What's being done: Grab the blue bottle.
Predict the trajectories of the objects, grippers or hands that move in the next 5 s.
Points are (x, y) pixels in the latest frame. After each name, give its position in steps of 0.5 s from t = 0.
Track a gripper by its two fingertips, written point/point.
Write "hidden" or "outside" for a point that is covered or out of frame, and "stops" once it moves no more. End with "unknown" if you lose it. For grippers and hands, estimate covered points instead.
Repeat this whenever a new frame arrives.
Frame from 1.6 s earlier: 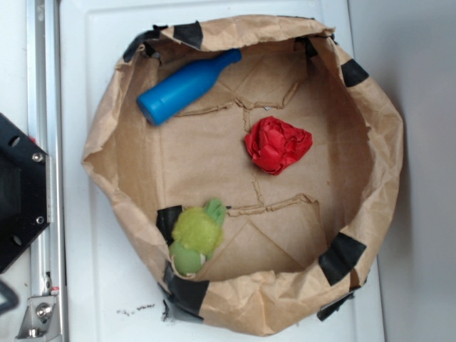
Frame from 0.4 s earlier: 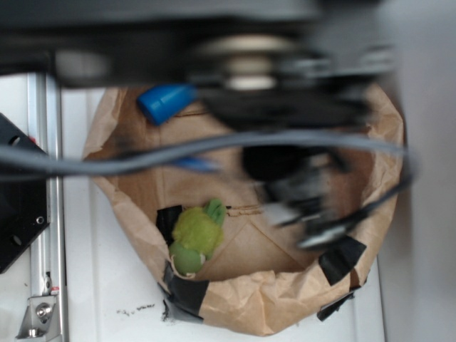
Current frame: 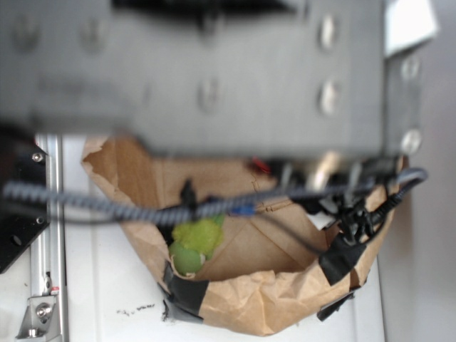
blue plastic bottle: hidden hidden hidden hidden hidden hidden hidden hidden (185, 85) (189, 88) (192, 95)
black robot gripper: (321, 219)/(308, 100) (285, 215)/(270, 101) (249, 210)/(232, 103) (234, 208)/(217, 103) (234, 208)/(217, 103) (230, 207)/(213, 107) (226, 193)/(208, 97) (222, 174)/(202, 83) (219, 156)/(197, 70) (224, 148)/(202, 66) (231, 157)/(209, 77)

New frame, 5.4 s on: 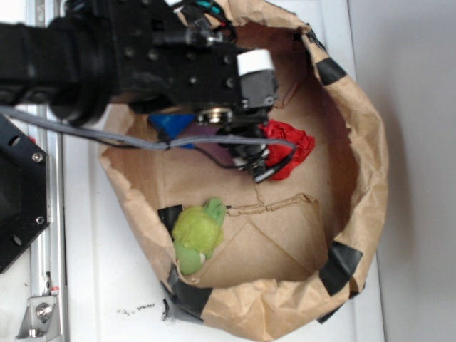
blue plastic bottle: (194, 96) (185, 100) (175, 109) (176, 117) (184, 126) (192, 133) (191, 130) (193, 133) (197, 138) (195, 138) (213, 135)
red crumpled paper: (281, 149) (286, 144) (285, 141) (284, 140) (284, 142) (284, 141) (284, 140) (285, 143) (291, 142) stops
black robot gripper: (242, 161)/(219, 80) (235, 148)/(204, 69) (221, 145)/(187, 66) (216, 144)/(181, 69) (211, 155)/(176, 85) (208, 162)/(170, 99) (214, 161)/(171, 103) (219, 162)/(174, 108) (221, 162)/(178, 114) (217, 162)/(190, 119) (236, 166)/(213, 113)

